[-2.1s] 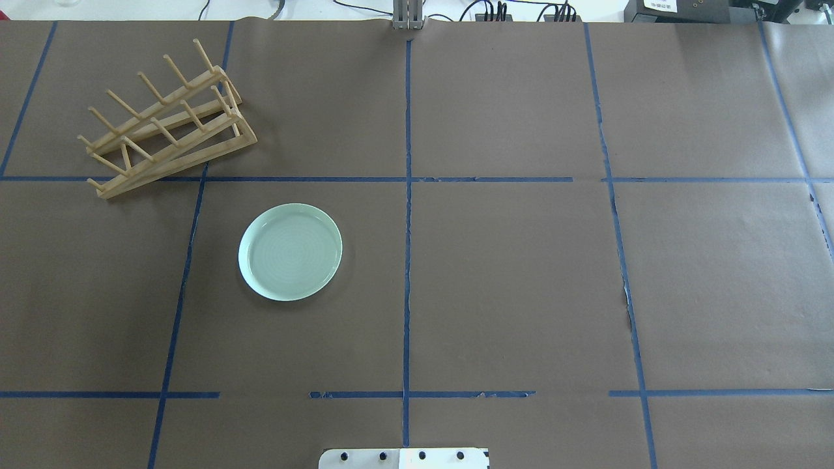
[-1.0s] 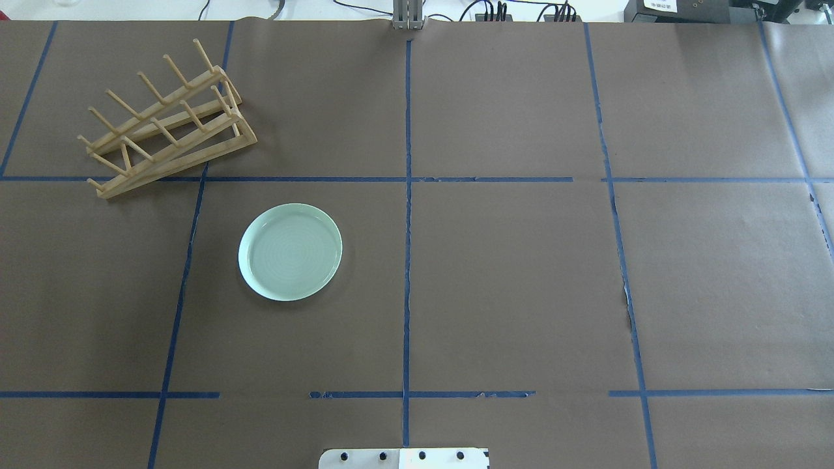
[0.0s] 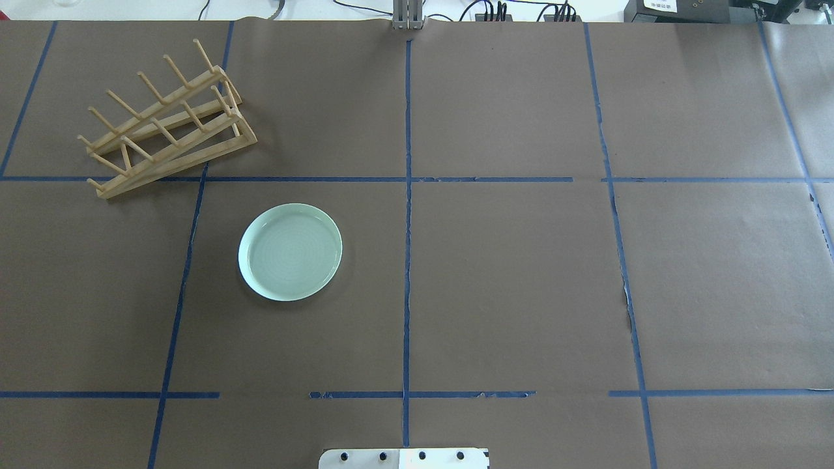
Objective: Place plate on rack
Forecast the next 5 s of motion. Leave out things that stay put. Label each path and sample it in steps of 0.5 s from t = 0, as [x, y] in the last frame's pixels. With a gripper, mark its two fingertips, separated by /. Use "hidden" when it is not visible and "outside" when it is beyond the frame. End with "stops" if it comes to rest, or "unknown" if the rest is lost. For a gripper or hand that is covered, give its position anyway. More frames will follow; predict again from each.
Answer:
light green plate: [291, 251] [291, 251] [291, 251] [291, 251] [291, 251] [291, 251] [288, 248] [280, 231] [280, 180] [256, 89] [200, 30]
robot's left gripper: outside [44, 146]/[99, 130] [188, 201]/[240, 182] [258, 233]/[308, 221] [296, 231]/[340, 221] [307, 228]/[346, 220] [312, 228]/[340, 222] [326, 226]/[328, 225] [329, 168]/[331, 168] [294, 43]/[295, 42] outside

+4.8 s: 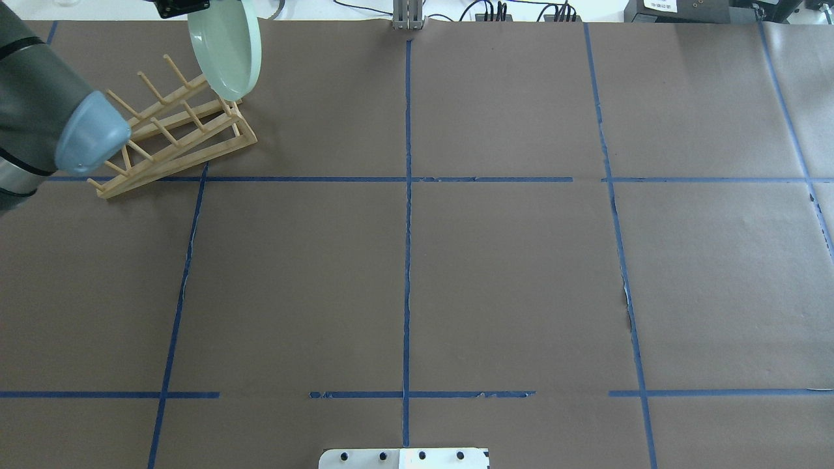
light green plate: [224, 43] [167, 12] [169, 15] [177, 21] [183, 29] [186, 41] [189, 52] [191, 59] [192, 63] stops
robot's left gripper: outside outside outside outside outside [183, 12]/[184, 11] [189, 26]/[189, 25] [193, 35]/[194, 34] [194, 41]/[194, 41] [197, 45]/[197, 45] [193, 52]/[204, 39]

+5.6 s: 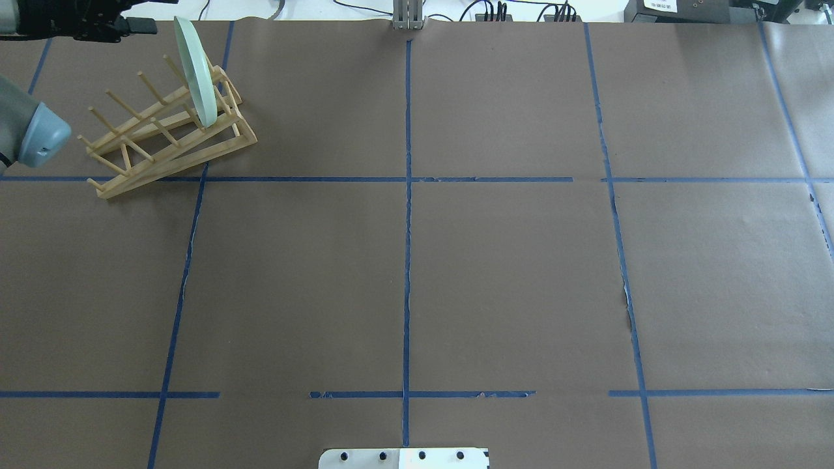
robot's left gripper: [154, 24]/outside [86, 14]/[123, 2] outside/[16, 47] outside outside outside outside outside outside outside outside

